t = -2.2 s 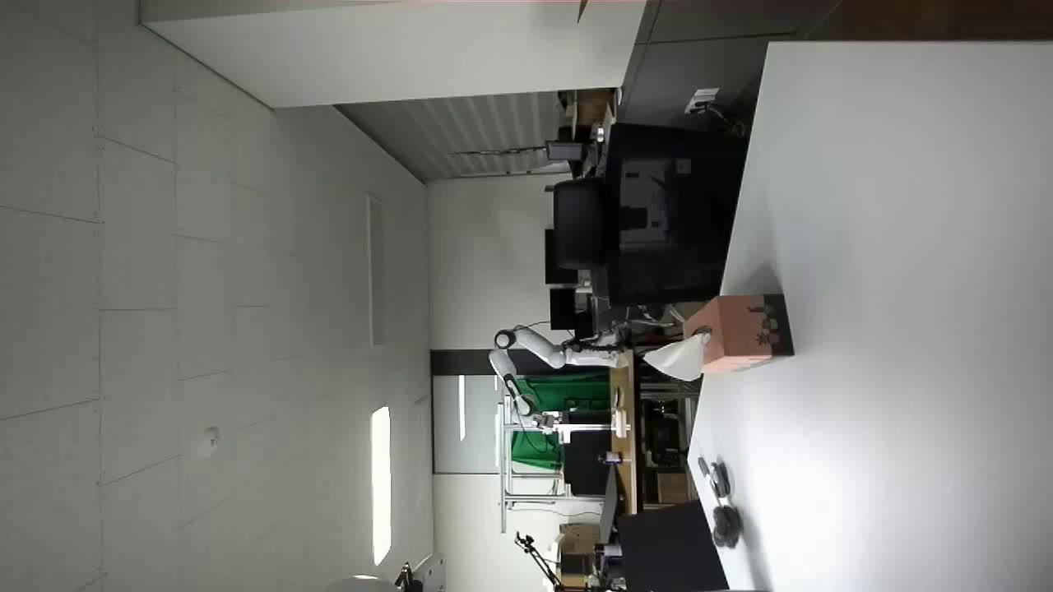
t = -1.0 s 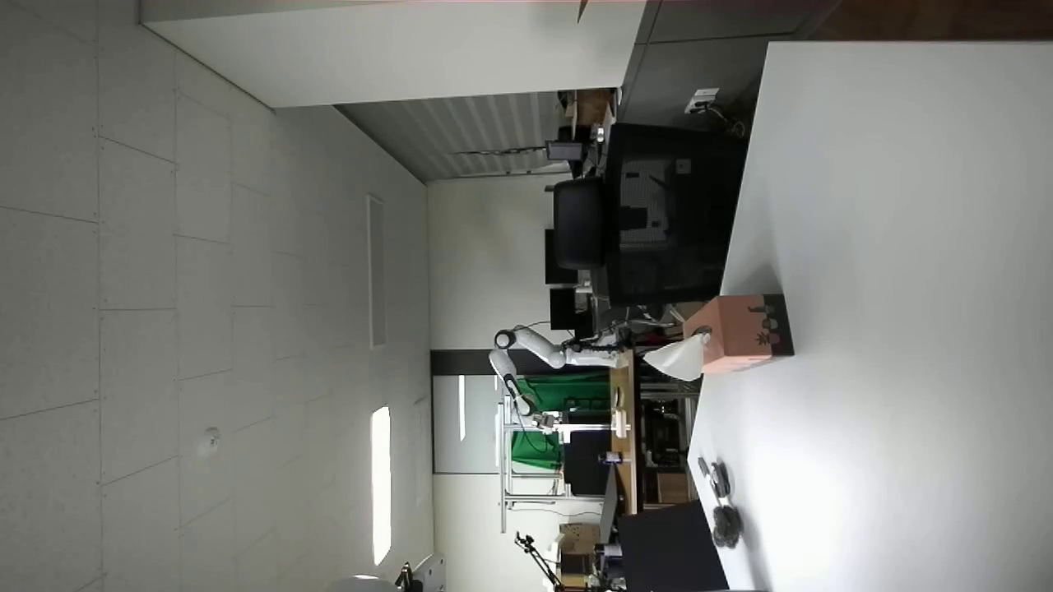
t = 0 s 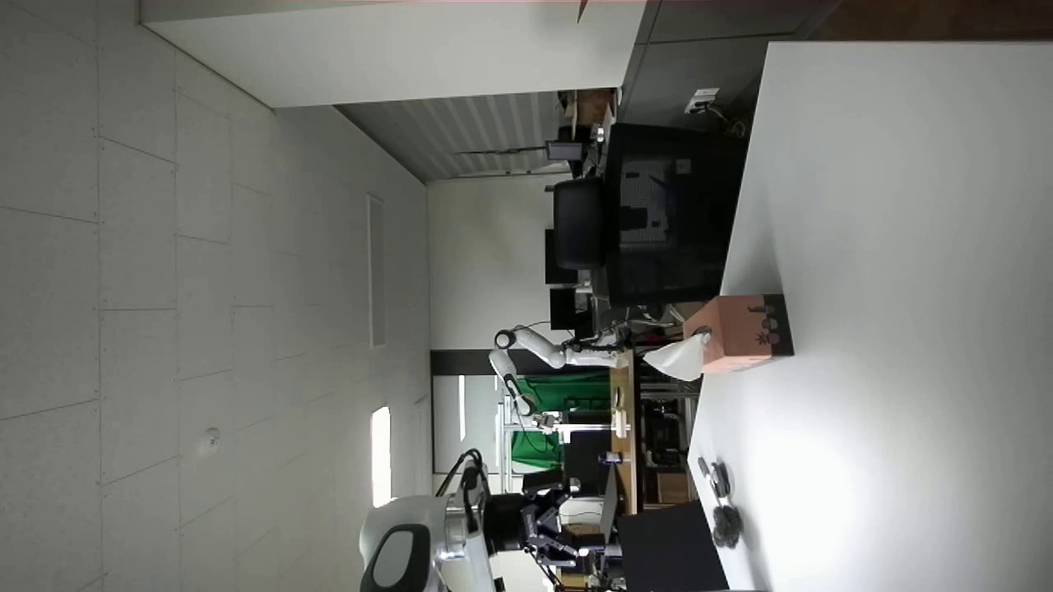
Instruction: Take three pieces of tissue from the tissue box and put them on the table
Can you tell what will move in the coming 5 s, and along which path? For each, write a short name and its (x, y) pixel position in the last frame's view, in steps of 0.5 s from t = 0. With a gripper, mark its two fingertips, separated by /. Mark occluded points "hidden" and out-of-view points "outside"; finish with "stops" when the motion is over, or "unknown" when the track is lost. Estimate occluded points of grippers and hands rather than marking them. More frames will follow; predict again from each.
gripper: (598, 487)/(604, 535) (605, 474)/(611, 522) (605, 474)/(611, 522) (597, 451)/(606, 499) (572, 354)/(591, 399) (590, 313)/(604, 356) (608, 328)/(615, 367) (636, 343)/(642, 380) (648, 336)/(656, 373) (667, 341)/(671, 362) (674, 352)/(674, 353)

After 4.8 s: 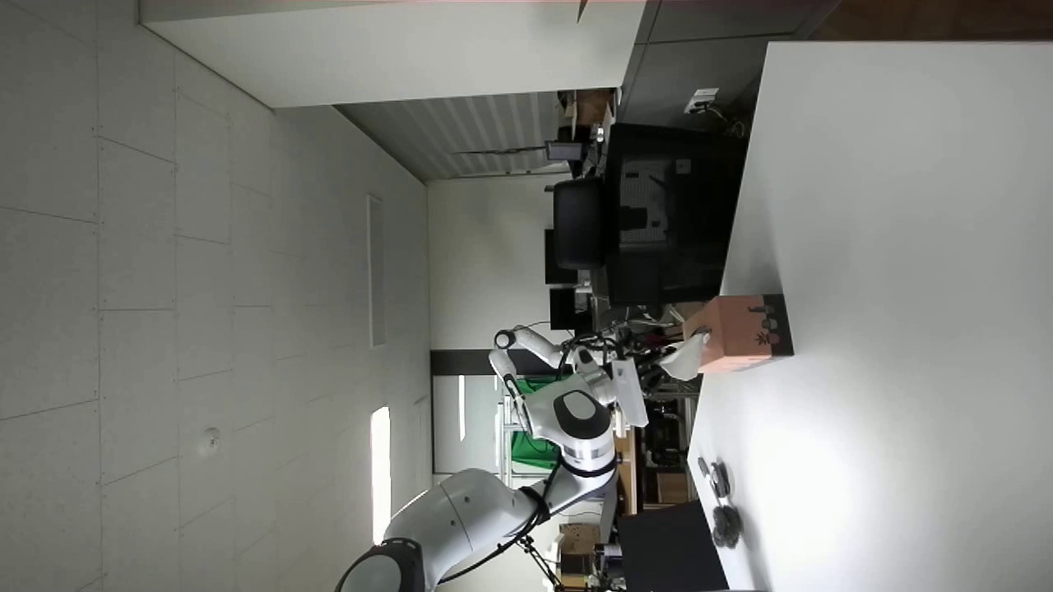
white tissue: (684, 359) (674, 378) (663, 397) (654, 429) (658, 489) (686, 486) (703, 469) (705, 469) (735, 482) (765, 496) (762, 515)
gripper: (671, 347)/(673, 356) (665, 357)/(665, 357) (639, 377)/(639, 378) (615, 433)/(615, 434) (624, 467)/(624, 467) (657, 463)/(657, 464) (668, 455)/(667, 456) (668, 455)/(668, 455) (697, 476)/(696, 476) (736, 500)/(736, 501) (727, 515)/(727, 515)

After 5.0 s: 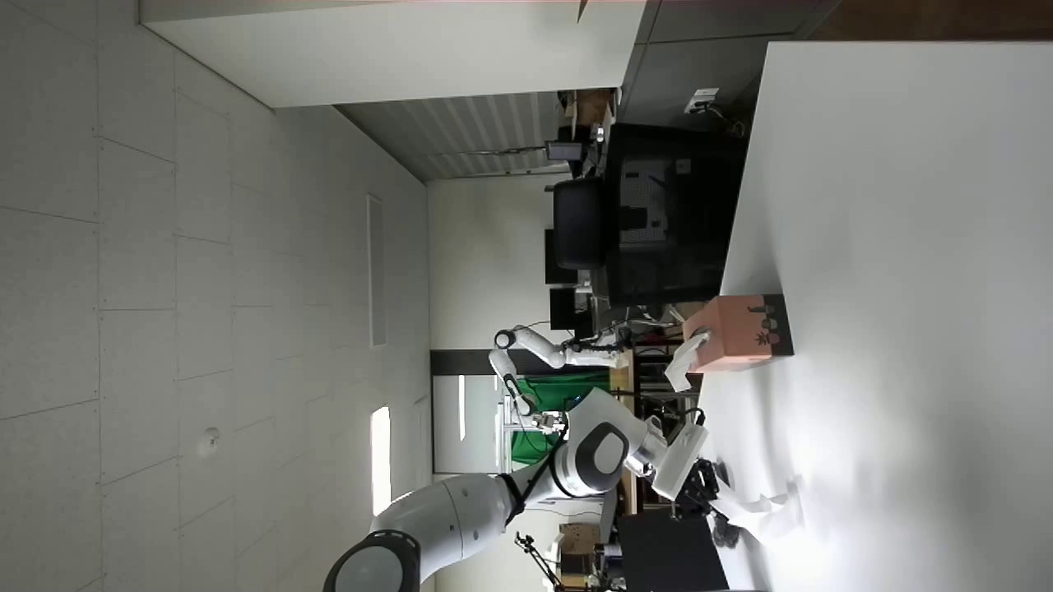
gripper: (727, 515)/(727, 515) (728, 531)/(726, 536) (739, 492)/(739, 522) (719, 460)/(738, 504) (687, 433)/(712, 472) (655, 405)/(684, 439) (640, 383)/(673, 413) (646, 370)/(679, 399) (649, 366)/(683, 393) (666, 364)/(688, 381) (678, 371)/(681, 373)

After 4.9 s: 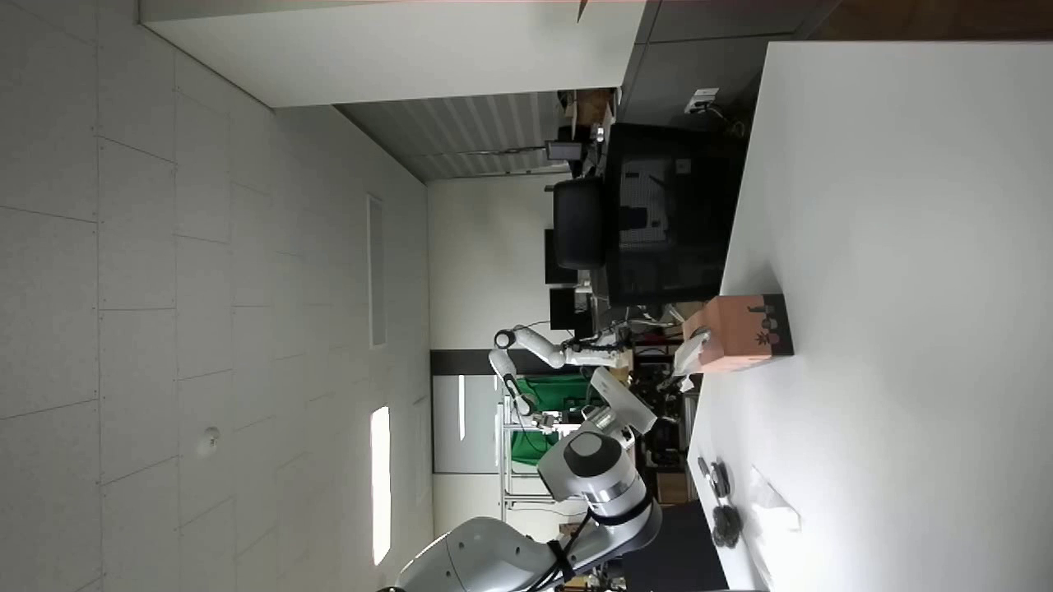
white tissue: (689, 359) (684, 362) (670, 385) (672, 444) (674, 502) (677, 549) (683, 542) (690, 522) (691, 519) (693, 523) (699, 532)
gripper: (677, 370)/(683, 374) (667, 379)/(667, 379) (637, 400)/(637, 401) (619, 431)/(619, 431) (632, 501)/(632, 502) (637, 533)/(637, 533) (640, 515)/(640, 516) (648, 506)/(647, 506) (647, 506)/(647, 506) (648, 507)/(648, 507) (663, 517)/(663, 518)

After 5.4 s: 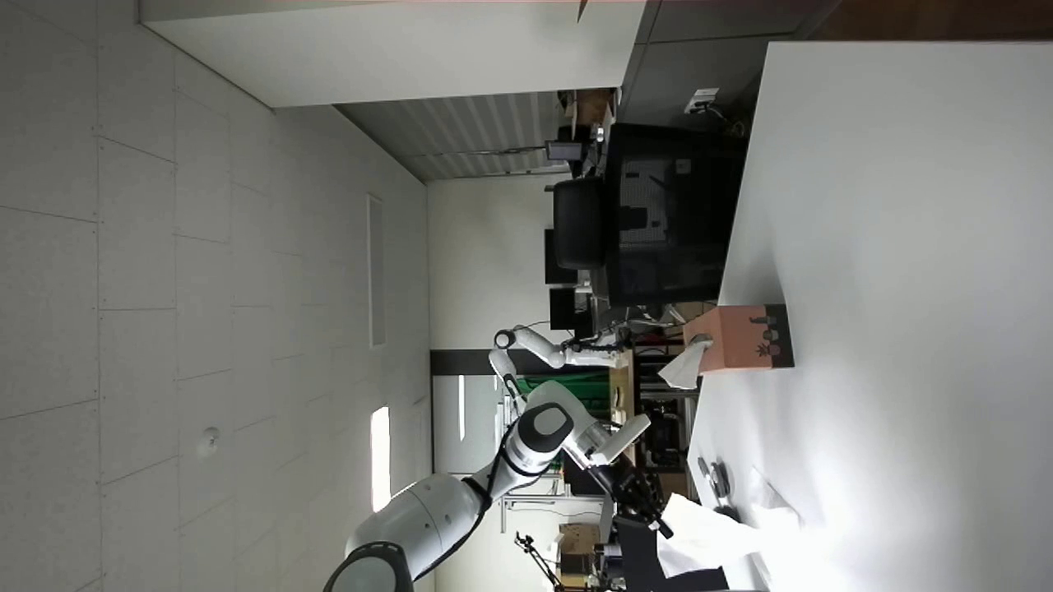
white tissue: (704, 539) (699, 553) (717, 561) (748, 562) (769, 547) (775, 525) (770, 500) (775, 489) stops
gripper: (673, 533)/(672, 533) (661, 547)/(660, 547) (673, 569)/(673, 569) (708, 571)/(707, 571) (748, 544)/(748, 545) (753, 513)/(753, 514) (738, 503)/(736, 518) (703, 469)/(706, 500) (683, 440)/(693, 475) (661, 403)/(678, 438) (653, 378)/(676, 411)

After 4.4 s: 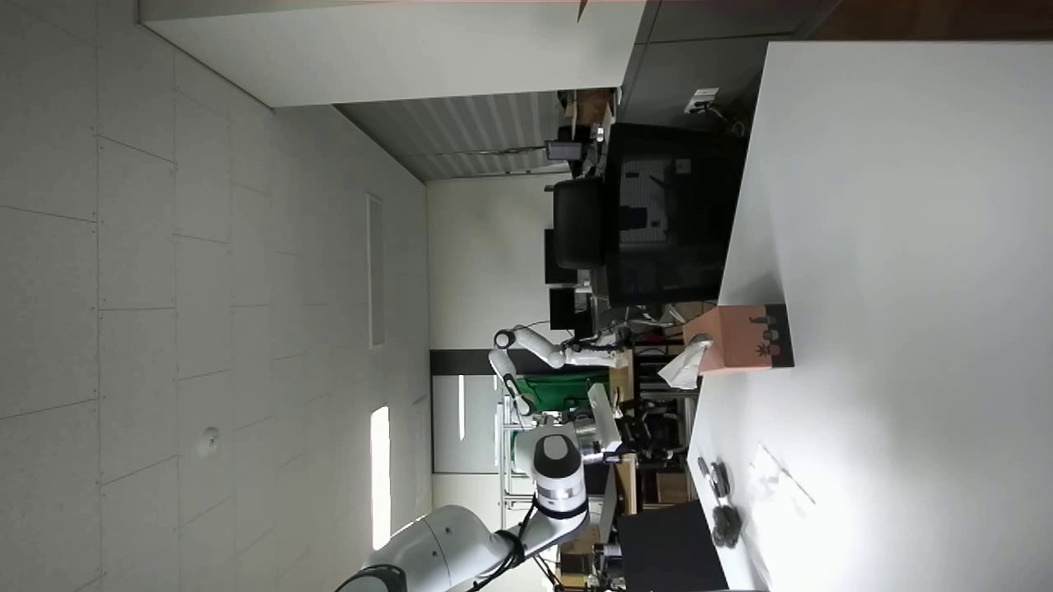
white tissue: (684, 367) (684, 367) (684, 367) (684, 367) (687, 367) (689, 368) (693, 370) (687, 378) (676, 408) (666, 430) (661, 432)
pink tissue box: (740, 337) (740, 337) (740, 337) (740, 337) (740, 337) (740, 337) (740, 337) (739, 340) (735, 370) (732, 397) (731, 415)
gripper: (664, 409)/(680, 444) (654, 383)/(676, 416) (651, 369)/(677, 401) (652, 366)/(677, 399) (659, 361)/(683, 394) (678, 370)/(690, 387) (681, 383)/(681, 383) (666, 392)/(666, 392) (644, 414)/(644, 415) (637, 475)/(637, 475) (629, 489)/(629, 489)

